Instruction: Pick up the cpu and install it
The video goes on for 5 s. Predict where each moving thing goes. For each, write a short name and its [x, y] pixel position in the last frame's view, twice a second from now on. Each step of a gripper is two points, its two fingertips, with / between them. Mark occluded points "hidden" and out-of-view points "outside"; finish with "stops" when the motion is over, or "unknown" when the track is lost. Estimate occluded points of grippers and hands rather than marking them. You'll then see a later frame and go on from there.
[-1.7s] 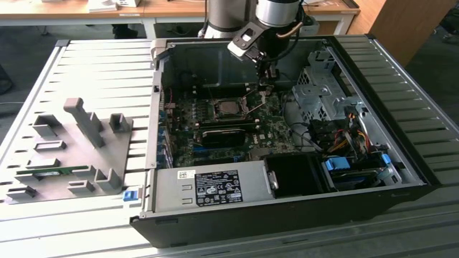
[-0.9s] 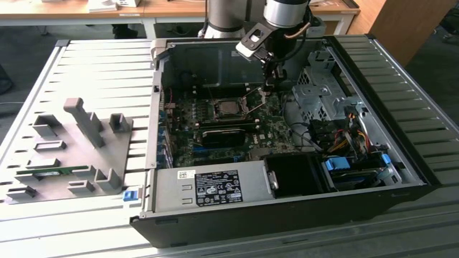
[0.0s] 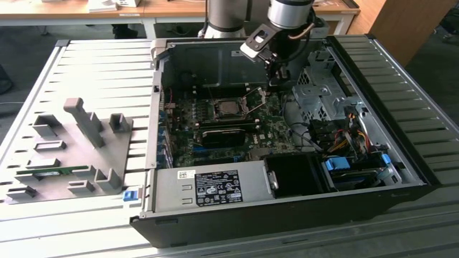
metal CPU socket retention bracket: [253, 101] [253, 101] [253, 101] [253, 101] [253, 101] [252, 101] [250, 100] [248, 100] [247, 99] [245, 99] [242, 100]
gripper: [271, 93]/[271, 93] [273, 93]/[273, 93] [273, 95]/[273, 94] [272, 96]/[272, 96] [272, 97]/[272, 96] [270, 97]/[270, 96] [268, 96]/[268, 96] [264, 96]/[264, 96] [259, 96]/[259, 96] [253, 97]/[253, 97] [250, 98]/[250, 98]

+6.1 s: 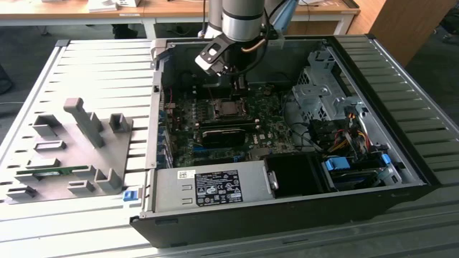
metal CPU socket retention bracket: [237, 100] [234, 102] [232, 104] [231, 105] stops
gripper: [238, 102]/[238, 102] [232, 103]/[232, 103] [229, 105]/[228, 105] [226, 107]/[226, 107] stops

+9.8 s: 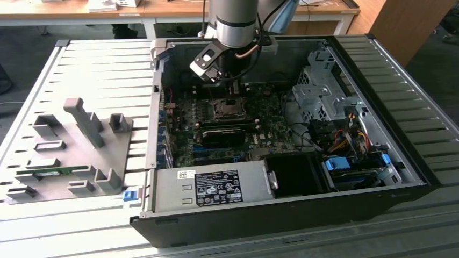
gripper: [232, 107]/[232, 107] [232, 107]/[232, 107] [232, 106]/[232, 106] [232, 102]/[232, 102] [233, 100]/[233, 99] [233, 98]/[233, 98] [233, 97]/[233, 97] [233, 96]/[233, 96] [233, 95]/[233, 95] [233, 92]/[233, 92] [233, 88]/[233, 88]

